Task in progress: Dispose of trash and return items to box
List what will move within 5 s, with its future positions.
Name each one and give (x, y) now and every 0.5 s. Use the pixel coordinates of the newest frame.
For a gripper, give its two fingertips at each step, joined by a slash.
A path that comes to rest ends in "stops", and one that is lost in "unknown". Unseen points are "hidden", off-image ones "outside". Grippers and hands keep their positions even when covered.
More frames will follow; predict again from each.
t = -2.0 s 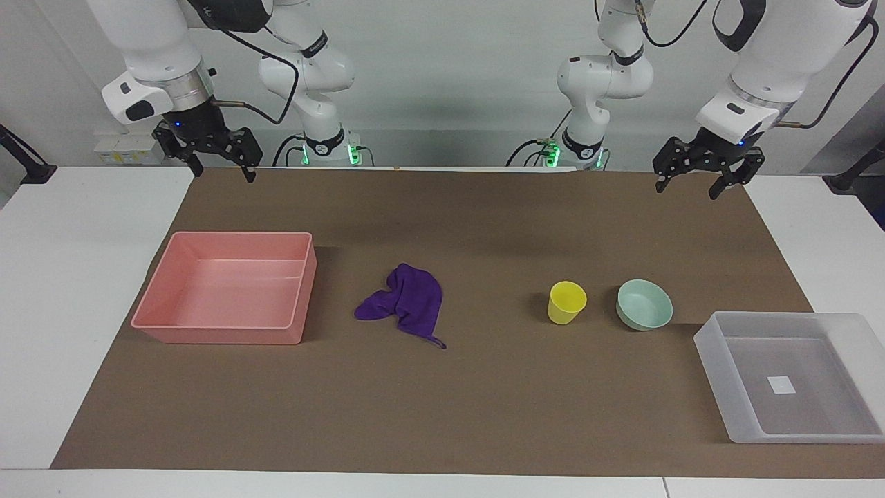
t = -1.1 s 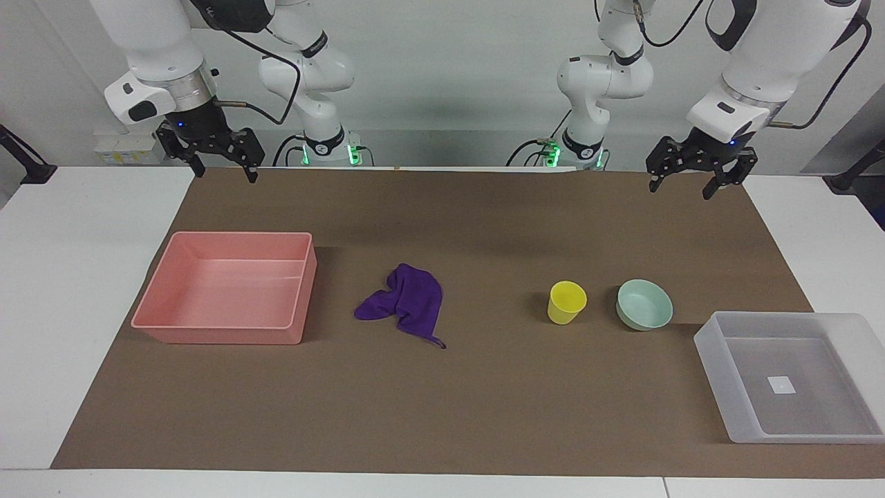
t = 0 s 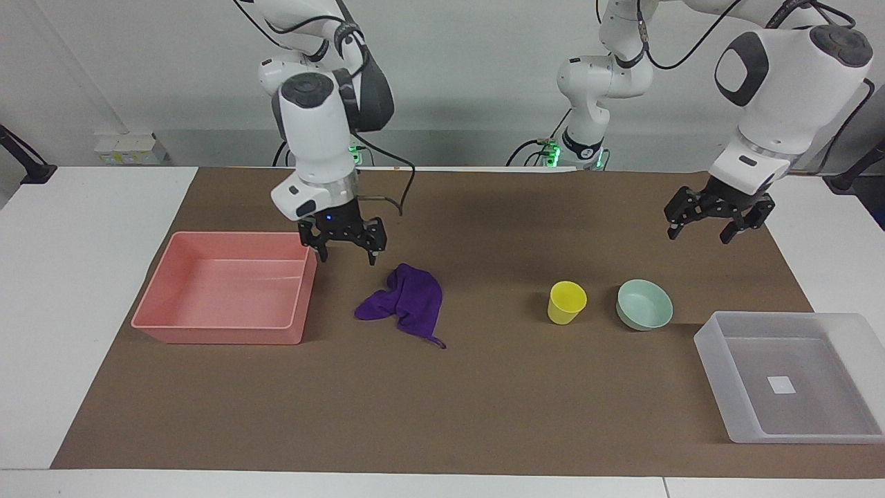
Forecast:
purple cloth: (407, 300) (407, 300) (408, 302) (407, 299) (380, 270) (314, 227) (274, 215) (245, 219) (204, 240) (234, 283) (253, 295)
mint green bowl: (644, 304) (644, 304) (644, 304) (645, 302) (648, 297) (662, 298) (660, 300) (671, 300) (736, 303) (789, 354) (785, 365)
robot's left gripper: (677, 268)/(722, 269) (661, 291)/(696, 281) (661, 310)/(678, 287) (661, 331)/(665, 304) (660, 328)/(662, 311) (661, 319)/(661, 318) (665, 317)/(665, 316) (706, 306)/(706, 305) (793, 336)/(793, 335) (814, 371)/(813, 370) (802, 383)/(802, 381)
robot's right gripper: (356, 293)/(396, 296) (378, 301)/(415, 303) (394, 301)/(405, 302) (392, 285)/(396, 285) (351, 246)/(357, 247) (293, 211)/(298, 212) (243, 207)/(249, 208) (195, 218)/(201, 219) (196, 255)/(201, 255) (221, 282)/(226, 282) (225, 287)/(244, 288)

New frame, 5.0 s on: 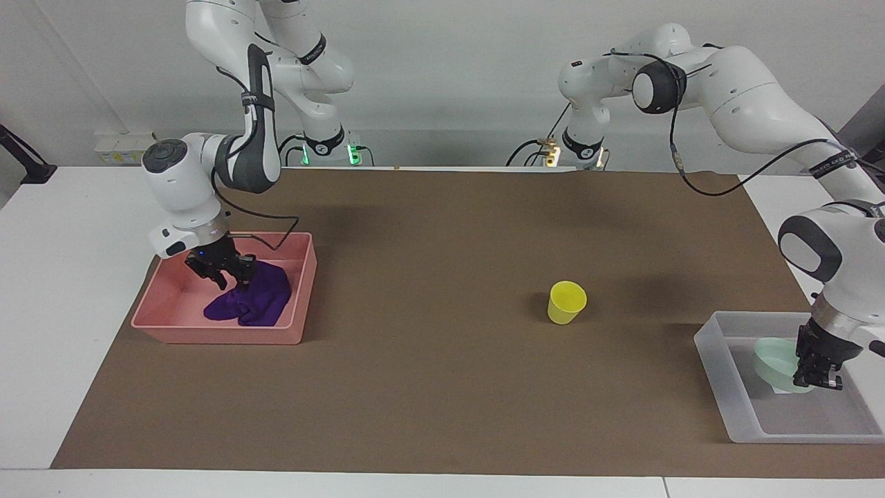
yellow cup: (566, 302) (566, 302) (566, 302) (566, 302) (566, 302) (566, 302) (566, 302) (566, 302) (567, 305) (578, 309) (630, 310)
robot's left gripper: (803, 382)/(803, 381) (796, 387)/(794, 378) (803, 380)/(802, 352) (685, 330)/(712, 307) (605, 309)/(641, 298) (583, 300)/(621, 293) (575, 302)/(614, 298) (571, 313)/(607, 310) (578, 313)/(583, 313) (590, 310)/(592, 310) (664, 310)/(666, 310)
robot's right gripper: (226, 287)/(243, 288) (225, 275)/(265, 279) (196, 218)/(240, 223) (165, 162)/(214, 169) (175, 162)/(223, 169) stops

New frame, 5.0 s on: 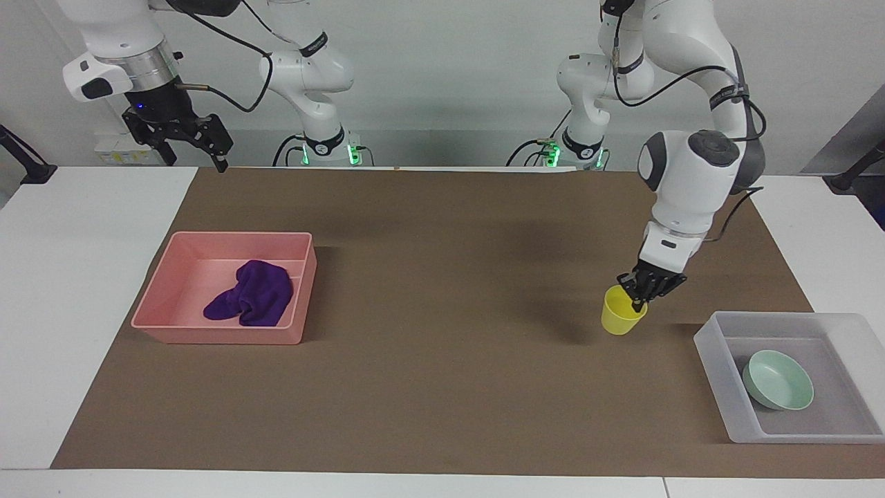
yellow cup: (622, 310) (757, 315) (816, 343) (823, 368) (809, 372) (783, 372) stops
robot's left gripper: (658, 310)/(660, 310) (775, 311)/(776, 310) (838, 334)/(840, 333) (837, 364)/(839, 363) (818, 366)/(819, 366) (795, 366)/(803, 360) (777, 348)/(817, 337) (693, 287)/(743, 287) (667, 225)/(719, 229) (666, 197)/(716, 200) (663, 190)/(713, 194)

